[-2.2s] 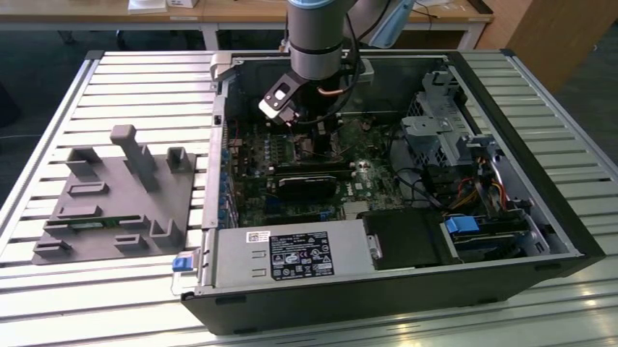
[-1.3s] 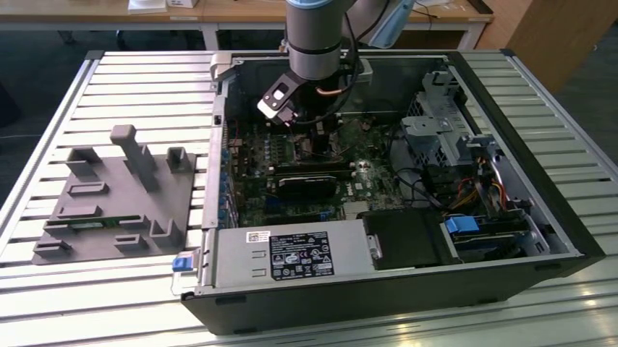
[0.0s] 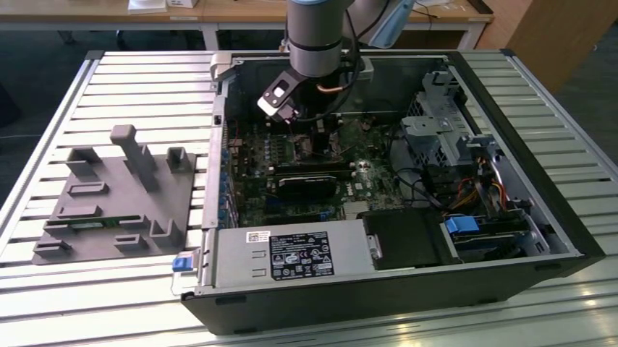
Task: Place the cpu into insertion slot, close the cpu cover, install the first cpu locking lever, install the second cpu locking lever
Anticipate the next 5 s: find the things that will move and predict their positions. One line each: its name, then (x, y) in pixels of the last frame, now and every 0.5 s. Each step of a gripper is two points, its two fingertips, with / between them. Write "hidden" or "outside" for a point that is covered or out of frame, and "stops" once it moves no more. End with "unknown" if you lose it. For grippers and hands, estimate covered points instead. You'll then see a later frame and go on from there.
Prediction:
gripper: (324, 172)/(319, 152) (323, 171)/(319, 151) (323, 167)/(320, 155) (322, 163)/(321, 159) (321, 161)/(321, 161) stops

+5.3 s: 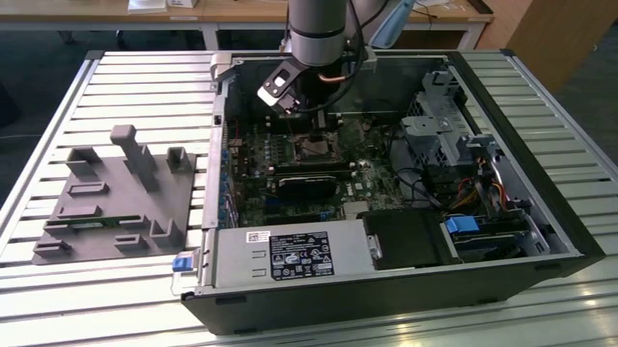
gripper: (322, 157)/(322, 157) (322, 157)/(322, 157) (323, 161)/(322, 160) (323, 160)/(323, 159) (323, 156)/(323, 156) (324, 154)/(324, 154) (331, 153)/(331, 153) (335, 151)/(335, 151) (337, 149)/(337, 149) (342, 148)/(342, 148) (345, 148)/(345, 148)

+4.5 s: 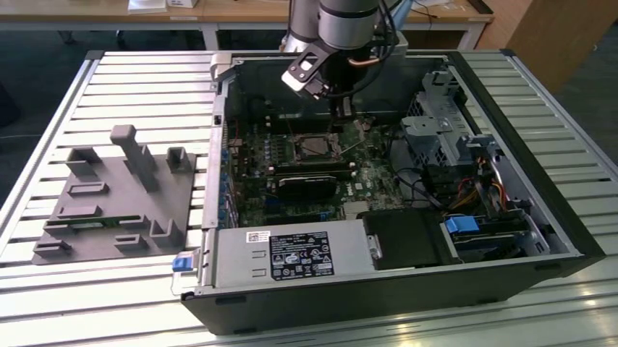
gripper: (342, 148)/(342, 148) (345, 148)/(345, 148) (345, 147)/(345, 147) (345, 147)/(345, 147) (348, 147)/(348, 146) (351, 146)/(351, 145) (355, 145)/(355, 145) (357, 145)/(357, 145) (358, 145)/(358, 144) stops

